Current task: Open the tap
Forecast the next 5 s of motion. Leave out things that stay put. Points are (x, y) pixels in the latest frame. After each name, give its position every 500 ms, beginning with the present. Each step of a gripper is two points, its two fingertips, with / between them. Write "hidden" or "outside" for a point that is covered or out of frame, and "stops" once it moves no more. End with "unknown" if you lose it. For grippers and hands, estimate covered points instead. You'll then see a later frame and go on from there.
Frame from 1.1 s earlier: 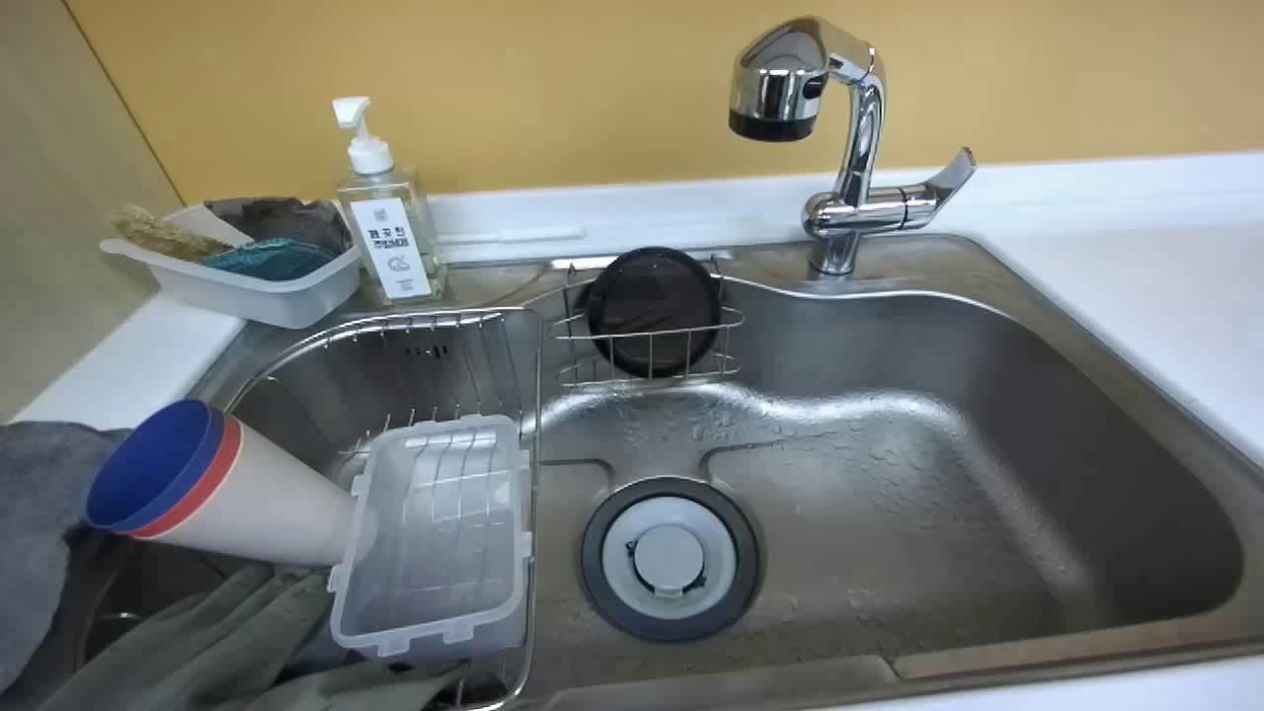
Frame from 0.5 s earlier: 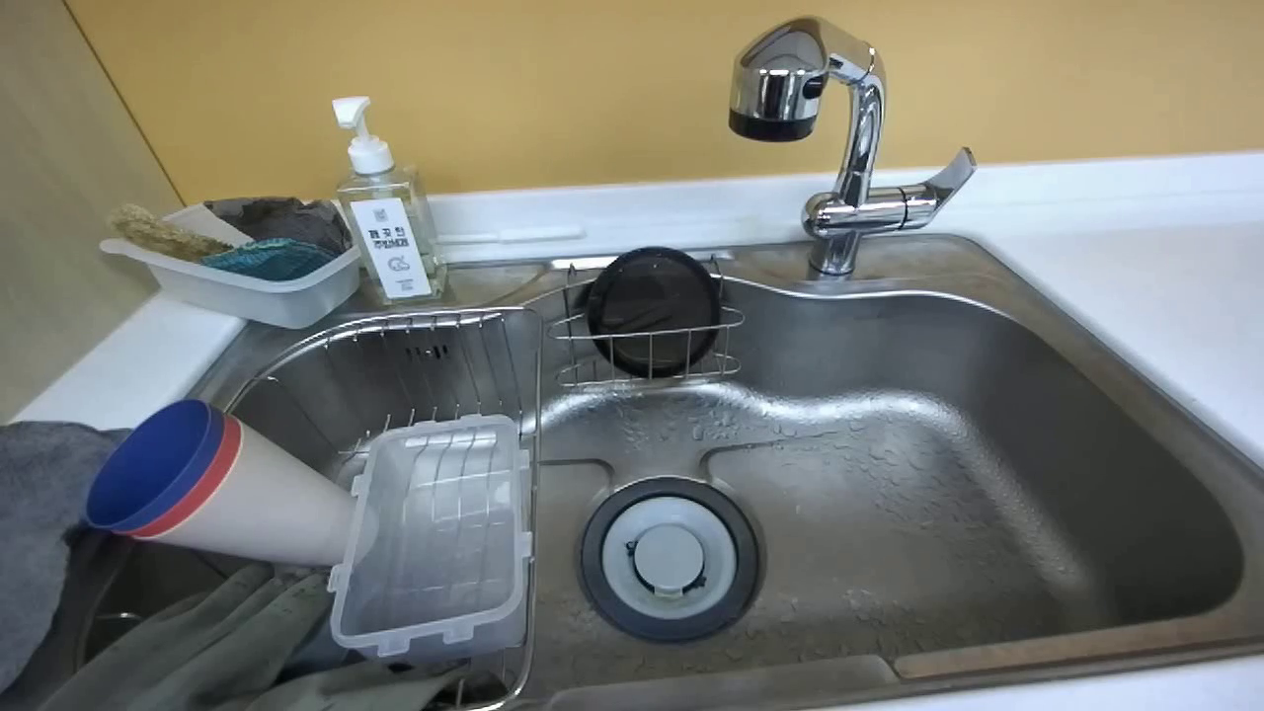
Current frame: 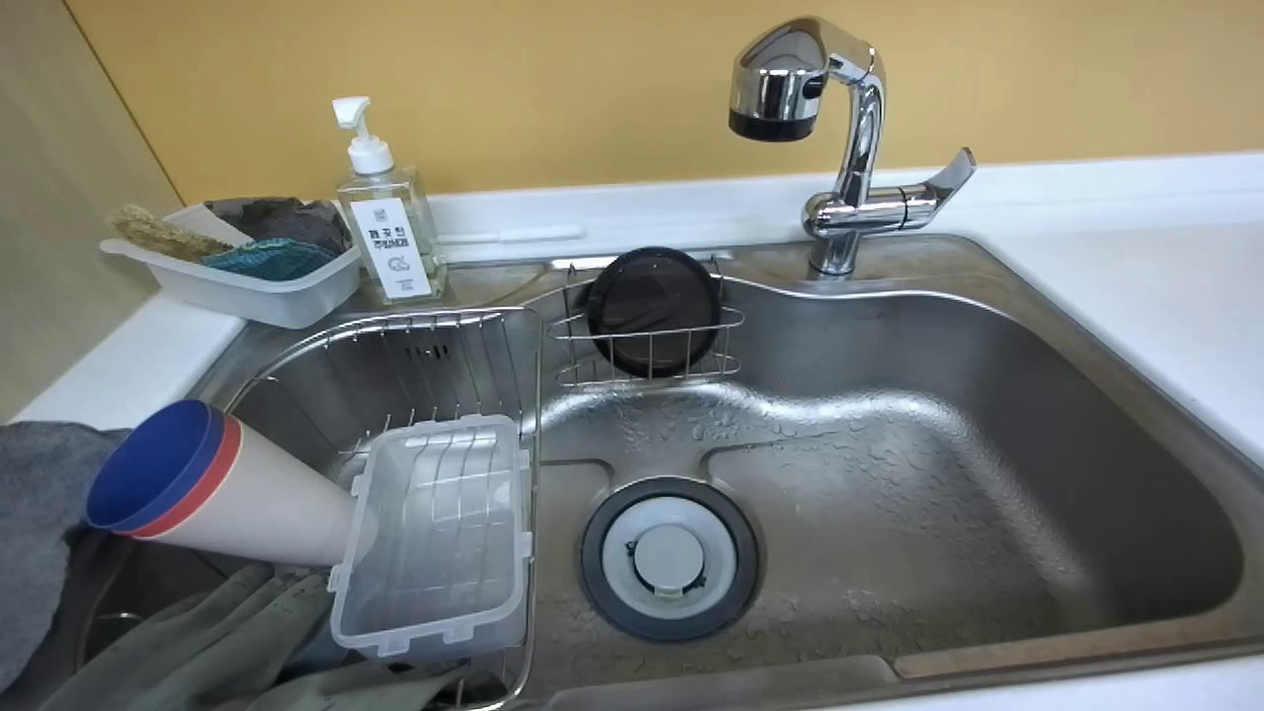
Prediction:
black robot gripper: outside outside outside (1035, 57)/(1154, 47) (1013, 97)/(1125, 87) (992, 136)/(1096, 126) (970, 167)/(1065, 156) (961, 174)/(1054, 161) (965, 176)/(1058, 162) (971, 176)/(1062, 160) (974, 171)/(1067, 155)

